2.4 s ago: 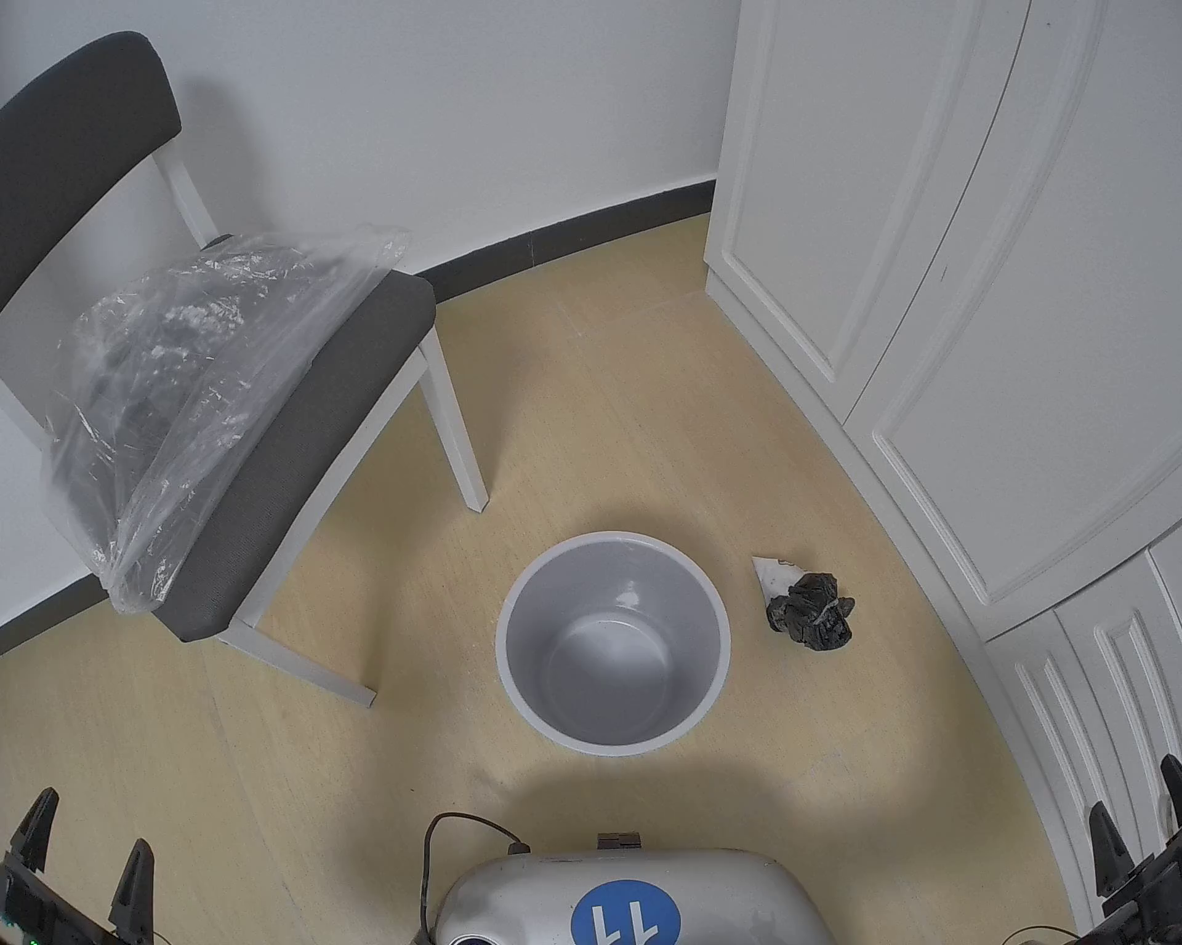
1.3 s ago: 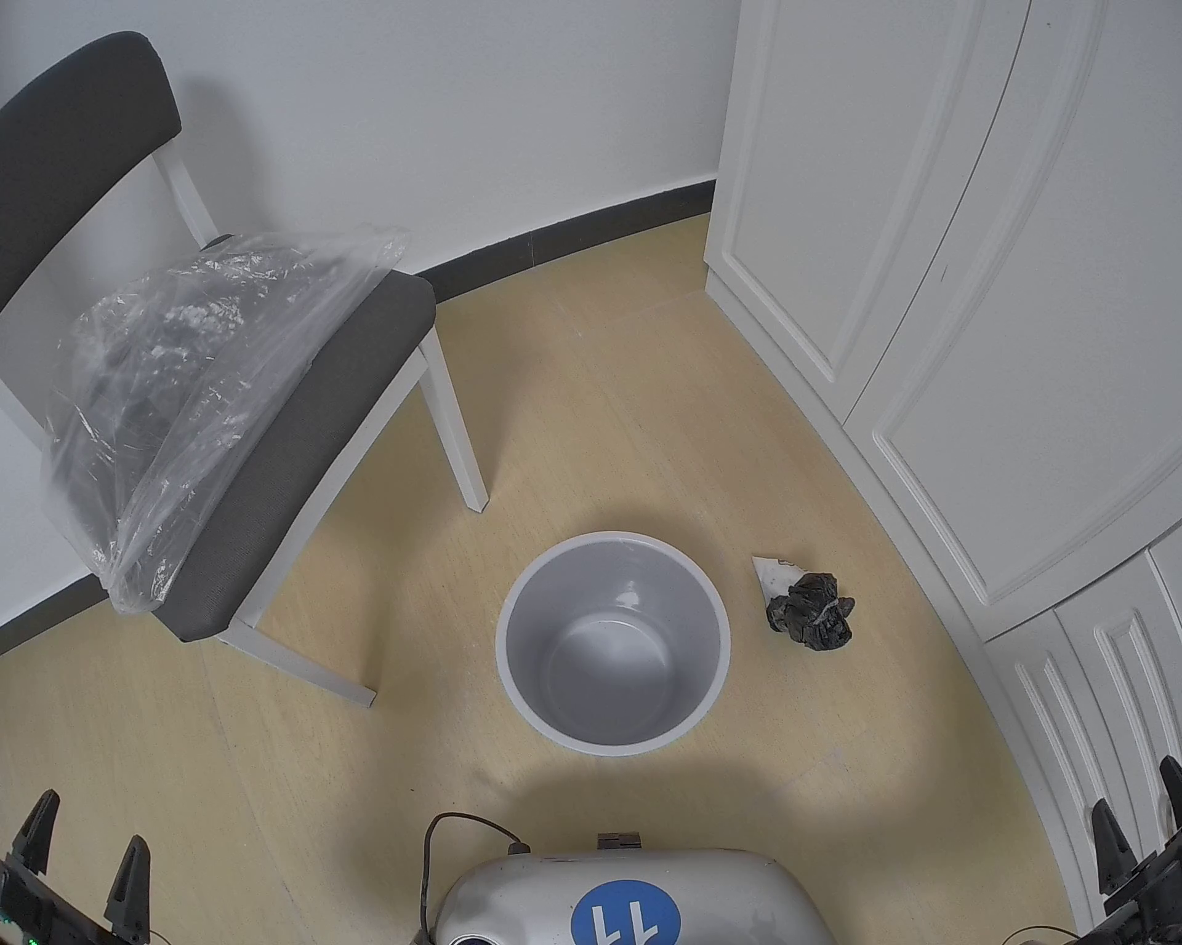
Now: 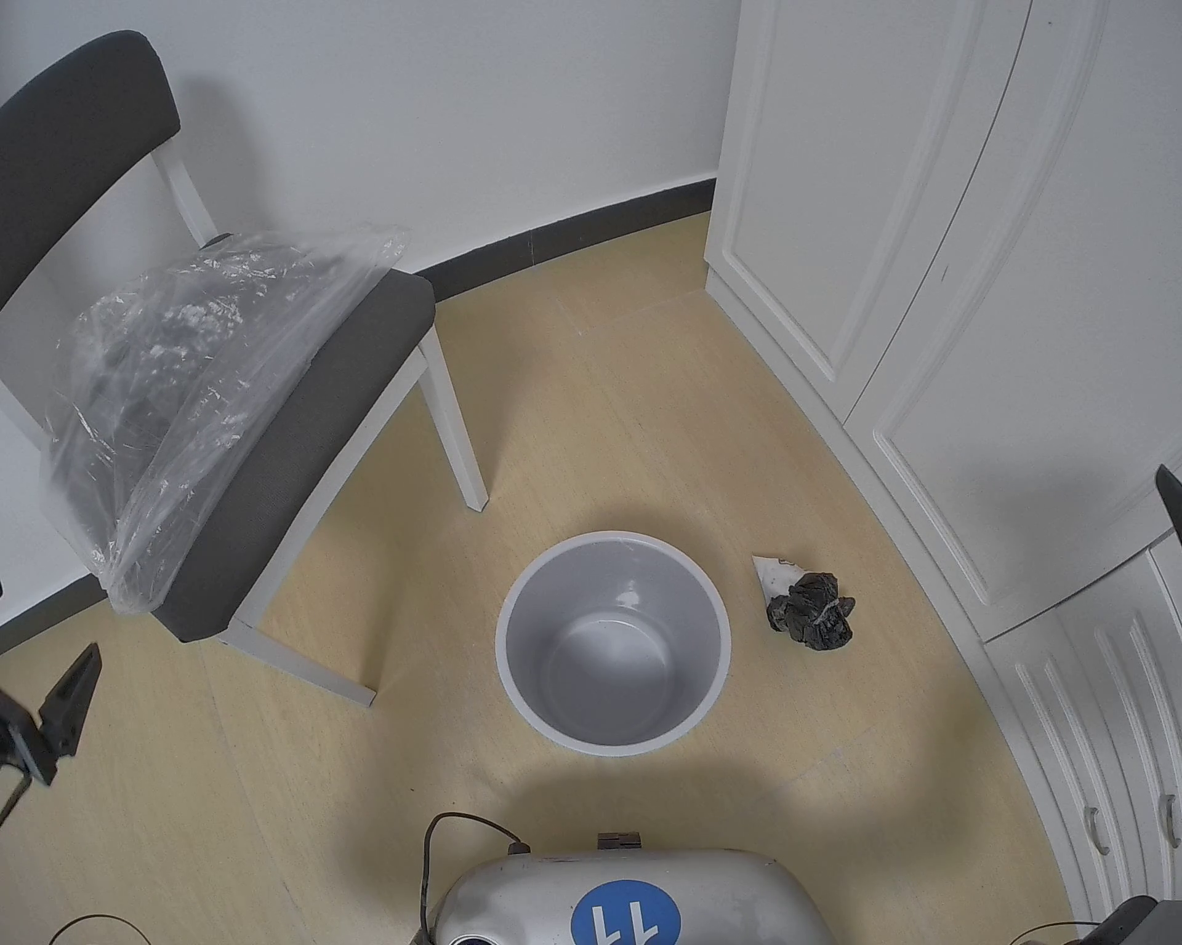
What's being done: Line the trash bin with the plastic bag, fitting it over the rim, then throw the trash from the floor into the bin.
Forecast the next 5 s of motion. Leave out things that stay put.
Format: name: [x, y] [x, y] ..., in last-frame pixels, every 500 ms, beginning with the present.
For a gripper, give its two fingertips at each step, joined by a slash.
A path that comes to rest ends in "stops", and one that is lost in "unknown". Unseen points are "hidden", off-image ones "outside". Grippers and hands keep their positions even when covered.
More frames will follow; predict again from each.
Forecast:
clear plastic bag: [200, 391] [200, 391] [200, 391] [200, 391] [200, 388] [201, 375] [229, 378] [254, 415] [302, 518] [394, 648] [426, 695]
robot's left gripper: outside/[91, 644] [35, 518]/[125, 585] [59, 509]/[144, 568] [59, 514]/[142, 566] [78, 521]/[127, 552] [97, 515]/[102, 517] [167, 451]/[173, 452] [165, 400]/[169, 400] [220, 595]/[223, 603] [248, 779]/[250, 793] [243, 827]/[245, 842]
robot's right gripper: [1163, 470]/outside [1110, 490]/[1171, 495] [1105, 493]/[1167, 497] [1105, 494]/[1167, 498] [1107, 491]/[1168, 496] [1103, 479]/[1164, 483] [998, 490]/[1067, 489] [856, 563]/[936, 554] [831, 575]/[914, 569] [819, 595]/[904, 585] [815, 600]/[900, 587]

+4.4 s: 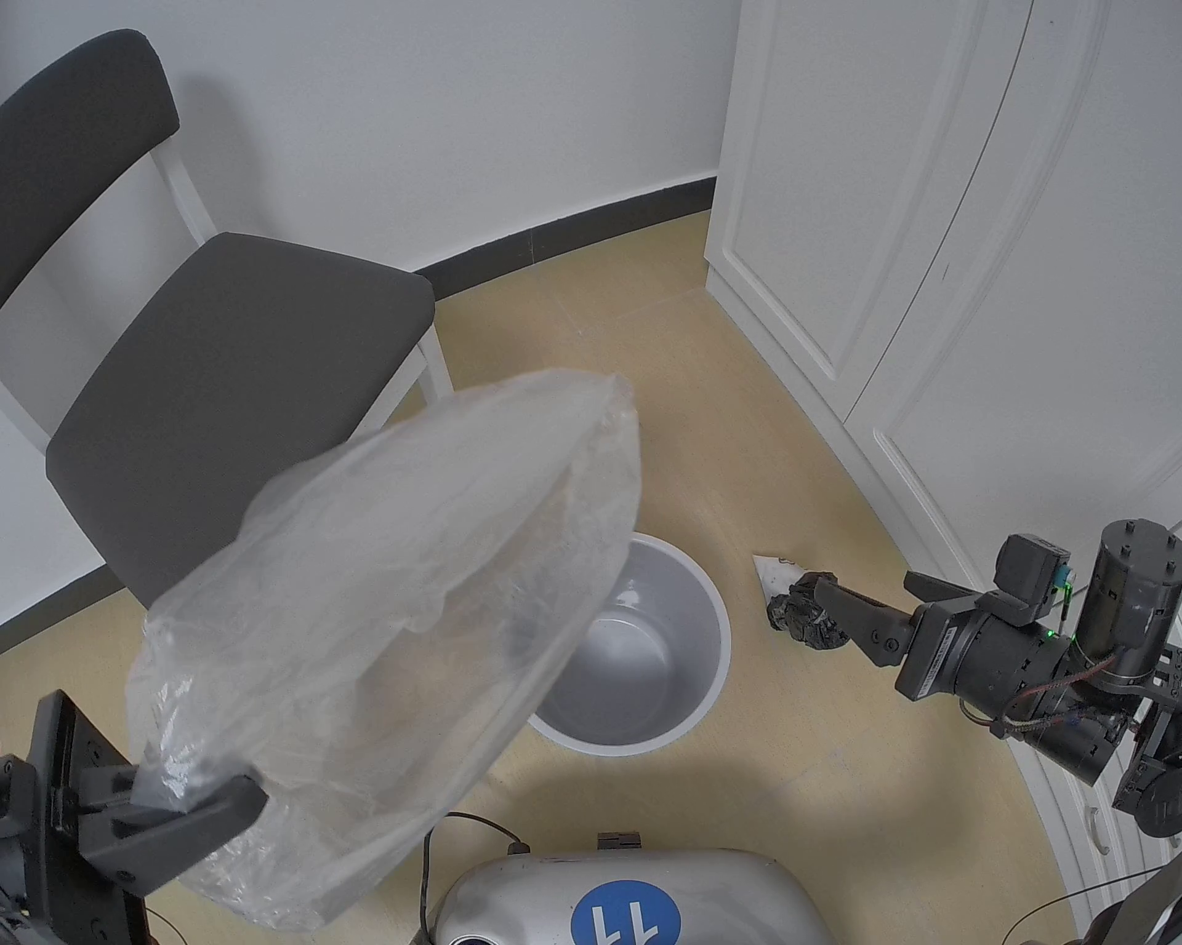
clear plastic bag: [388, 639] [420, 685] [452, 732] [457, 764] [430, 765] [440, 749] [449, 757] [436, 778] [417, 808] [407, 820] [412, 820]
robot's left gripper: [249, 771]/[251, 785] [243, 824]/[245, 840] [242, 832]/[244, 847] [240, 848]/[241, 863] [228, 863]/[229, 879] [204, 876]/[204, 892] [210, 879]/[210, 895] [212, 880]/[212, 896] [210, 881]/[210, 897] [191, 889]/[190, 905] [188, 908]/[187, 924]
robot's right gripper: [825, 585]/[909, 577] [814, 601]/[900, 588] [808, 610]/[894, 596] [760, 665]/[845, 650] [750, 649]/[832, 638] [747, 584]/[827, 582] [785, 563]/[860, 553] [731, 643]/[812, 613] [680, 737]/[759, 693] [668, 753]/[743, 709] [674, 750]/[749, 711]

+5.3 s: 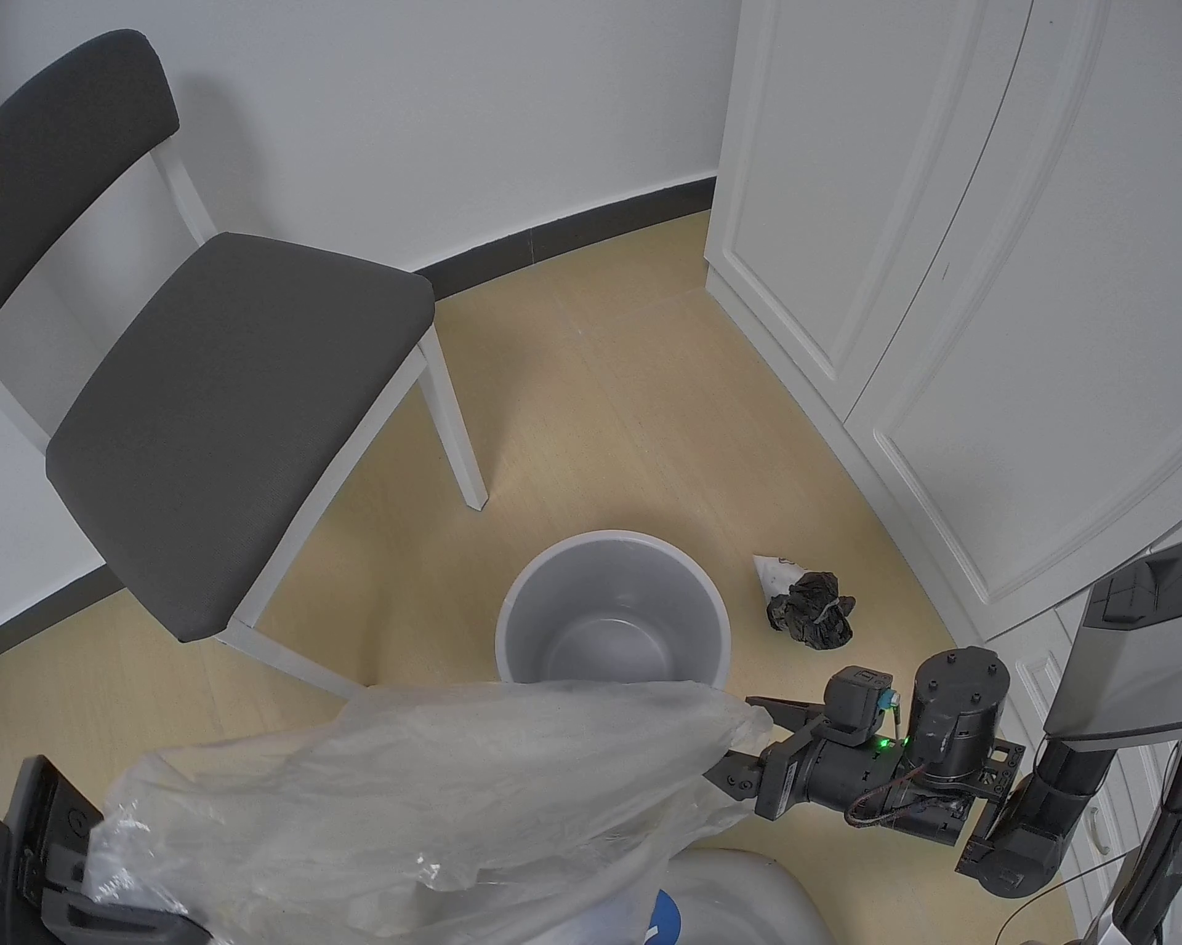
clear plastic bag: [427, 821] [493, 790] [560, 759] [600, 738] [600, 732] [600, 727] [598, 723] [593, 722] [580, 732] stops
robot's left gripper: [192, 910]/[191, 926] [226, 909]/[226, 924] [351, 911]/[353, 923] [365, 876]/[368, 886] [353, 826]/[358, 833] [344, 791]/[350, 797] [300, 739]/[306, 744] [286, 724]/[291, 728] [272, 704]/[277, 708] [257, 688]/[263, 692] [259, 692]/[264, 696]
robot's right gripper: [678, 740]/[749, 702] [744, 661]/[748, 659] [796, 612]/[800, 610] [825, 569]/[830, 568] [849, 559]/[854, 558] [860, 575]/[865, 573] [886, 620]/[891, 617] [913, 649]/[917, 645] [924, 668]/[929, 664] [937, 650]/[942, 646] [943, 642]/[947, 638]

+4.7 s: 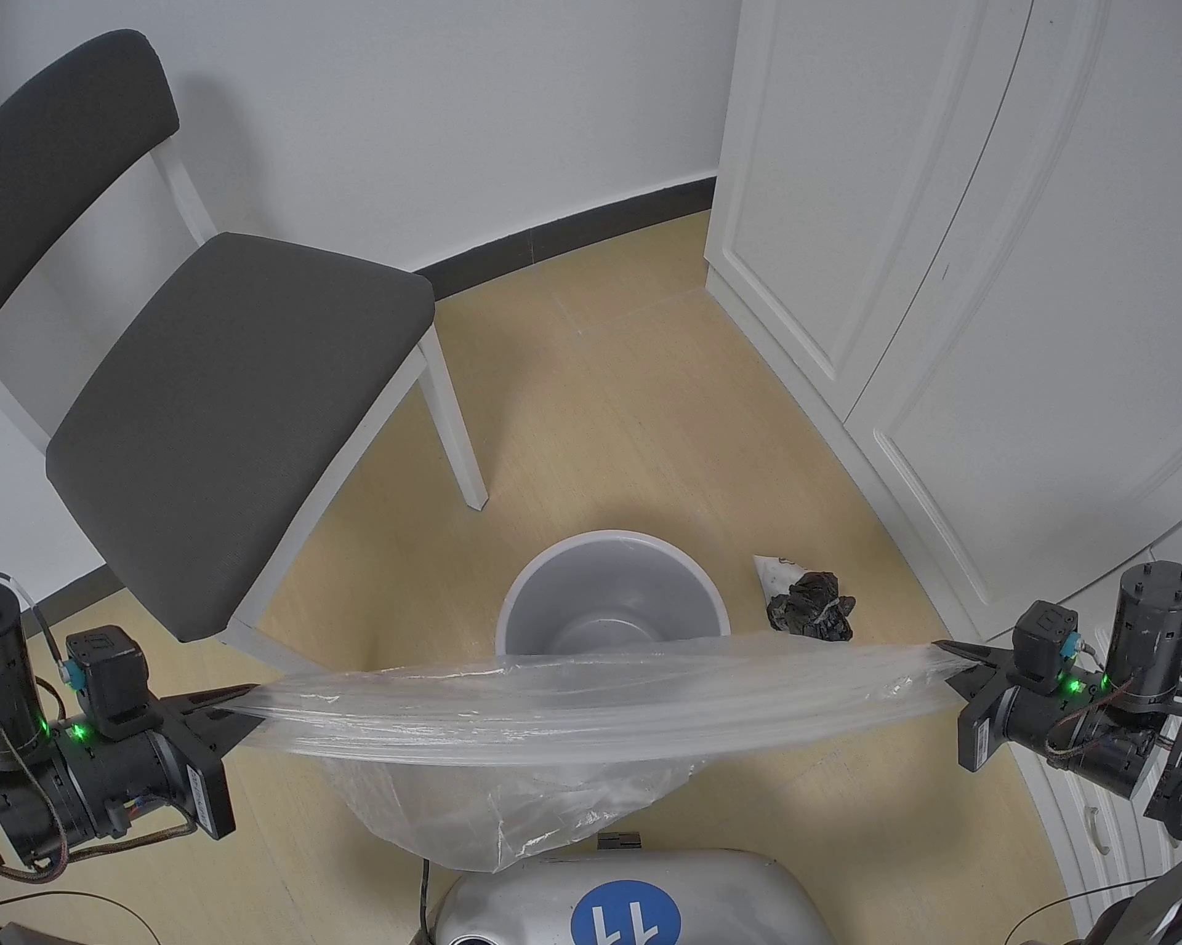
clear plastic bag: [573, 735] [580, 725] [613, 705] [630, 687] [646, 646] [655, 667] [666, 681] [686, 675] [692, 670] [700, 679] [699, 695]
robot's left gripper: [255, 687]/[261, 691] [267, 697]/[273, 701] [310, 678]/[315, 683] [404, 660]/[411, 666] [508, 624]/[515, 629] [587, 659]/[593, 663] [637, 634]/[644, 638] [675, 606]/[680, 609] [681, 563]/[685, 564] [708, 571]/[711, 572] [740, 611]/[744, 612]
robot's right gripper: [941, 647]/[946, 643] [940, 634]/[945, 630] [921, 612]/[925, 608] [861, 601]/[866, 598] [789, 584]/[795, 581] [727, 664]/[732, 661] [752, 668]/[757, 665] [789, 674]/[794, 670] [792, 693]/[797, 689] [781, 709]/[786, 705] [773, 717]/[779, 713]

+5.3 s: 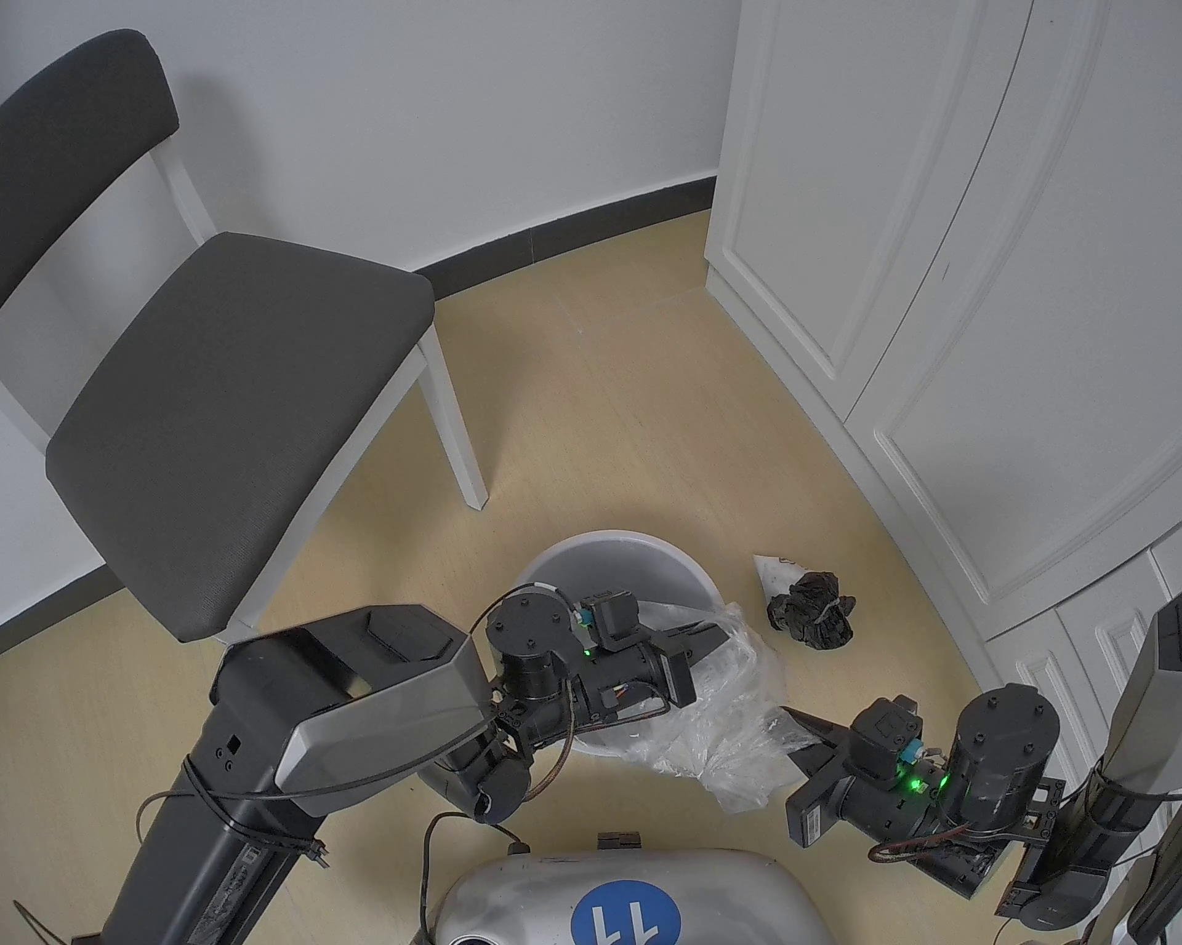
clear plastic bag: [698, 705] [688, 699] [672, 685] [698, 687] [698, 690] [674, 692] [619, 667] [566, 647] [576, 652] [584, 657] [612, 637]
robot's left gripper: [733, 619]/[736, 621] [681, 604]/[684, 604] [635, 589]/[638, 590] [697, 575]/[701, 576] [680, 589]/[683, 589] [620, 606]/[623, 606] [479, 593]/[483, 593] [430, 601]/[434, 601] [459, 619]/[463, 619] [465, 627]/[469, 627] [431, 613]/[436, 613]
robot's right gripper: [771, 716]/[776, 712] [773, 706]/[778, 702] [780, 683]/[785, 679] [775, 684]/[781, 681] [769, 691]/[775, 687] [776, 676]/[781, 672] [741, 588]/[747, 586] [670, 592]/[676, 592] [693, 600]/[698, 600] [700, 595]/[704, 596] [794, 562]/[799, 562]

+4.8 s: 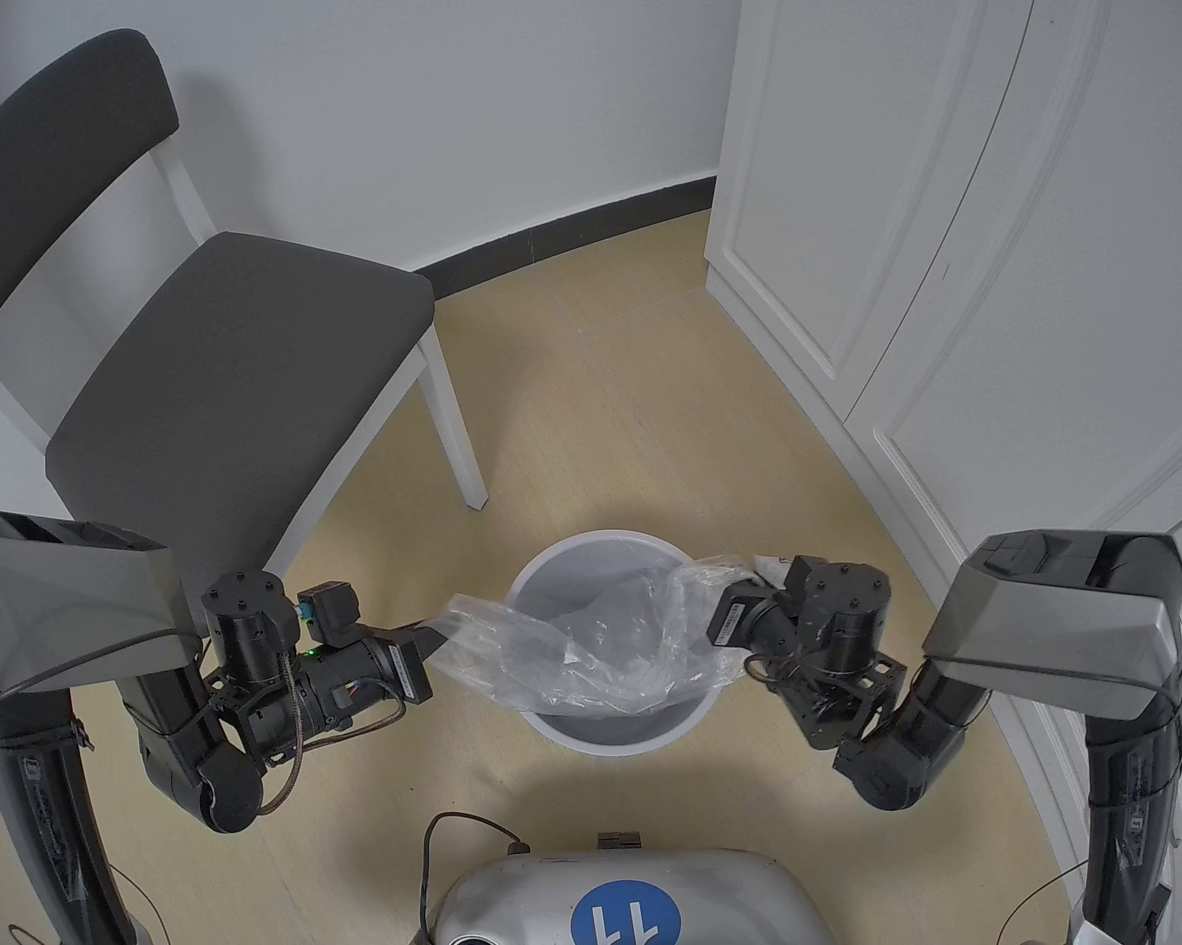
clear plastic bag: [595, 644] [637, 628] [669, 655] [655, 679] [650, 709] [648, 718] [631, 693] [607, 682] [605, 674] stops
robot's left gripper: [454, 618]/[457, 619] [432, 621]/[436, 622] [484, 636]/[489, 638] [433, 703]/[438, 705] [442, 777]/[446, 780] [448, 799]/[452, 801] [439, 741]/[442, 743] [407, 739]/[411, 741] [421, 736]/[425, 739] [413, 707]/[417, 708] [401, 742]/[405, 743]
robot's right gripper: [737, 566]/[742, 567] [845, 587]/[850, 586] [864, 616]/[869, 614] [871, 648]/[876, 646] [869, 705]/[873, 702] [856, 733]/[859, 729] [820, 691]/[824, 688] [779, 605]/[784, 604] [776, 613]/[781, 612] [793, 599]/[797, 598] [795, 611]/[800, 611]

